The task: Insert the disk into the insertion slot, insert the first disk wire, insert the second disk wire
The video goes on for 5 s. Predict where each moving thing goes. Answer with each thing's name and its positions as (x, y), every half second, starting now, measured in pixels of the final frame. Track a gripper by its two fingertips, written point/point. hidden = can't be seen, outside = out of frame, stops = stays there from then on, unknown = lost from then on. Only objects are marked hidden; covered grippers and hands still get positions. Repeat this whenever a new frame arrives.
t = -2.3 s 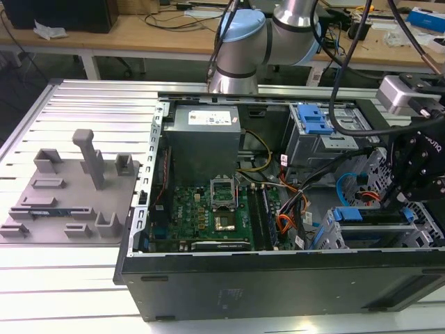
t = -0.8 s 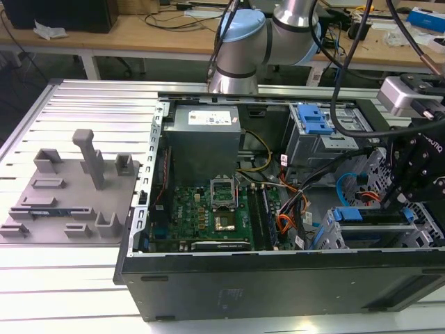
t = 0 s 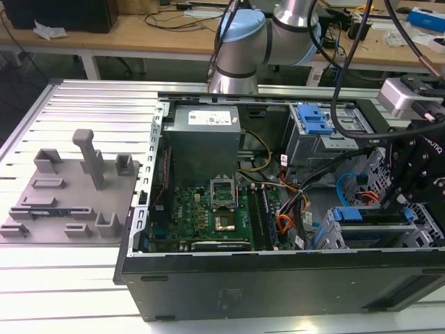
gripper: (389, 205)/(392, 208) (388, 206)/(391, 210) (387, 208)/(389, 212) (396, 186)/(405, 198) (399, 181)/(408, 192) (399, 181)/(409, 192) (400, 181)/(409, 193) (400, 181)/(409, 193) (400, 181)/(409, 192) (394, 169)/(403, 180) (376, 165)/(384, 175)

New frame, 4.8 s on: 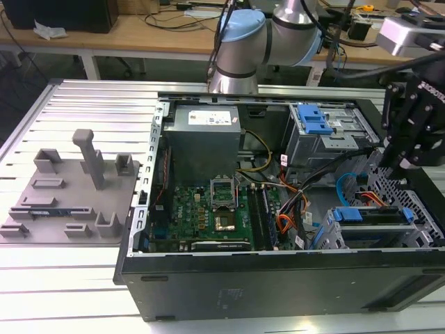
gripper: (385, 167)/(394, 177) (365, 163)/(372, 173) (365, 163)/(372, 174) (365, 167)/(373, 177) (364, 170)/(371, 180) (364, 173)/(371, 182) (361, 170)/(368, 179) (361, 172)/(368, 181) (359, 174)/(367, 182) (364, 180)/(367, 182) (360, 175)/(362, 177)

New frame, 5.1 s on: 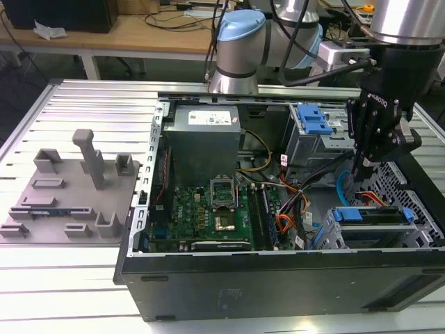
blue SATA data cable: (346, 183) (346, 182) (346, 181) (346, 181) (346, 180) (348, 181) (349, 181) (351, 182) (353, 186) (355, 188) (356, 191)
gripper: (359, 173)/(361, 176) (354, 169)/(355, 171) (355, 168)/(357, 171) (358, 168)/(360, 171) (356, 166)/(358, 169) (362, 166)/(364, 169) (367, 168)/(368, 171) (368, 170)/(369, 173) (375, 184)/(377, 187) (377, 188)/(379, 192) (379, 192)/(380, 195)

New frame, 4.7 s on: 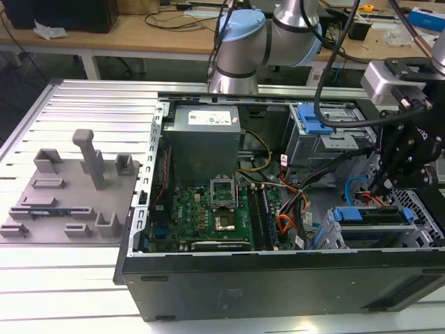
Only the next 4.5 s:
gripper: (378, 189)/(379, 193) (380, 195)/(382, 199) (379, 202)/(381, 206) (373, 191)/(375, 195) (374, 192)/(375, 195) (376, 196)/(378, 199) (377, 197)/(379, 201) stops

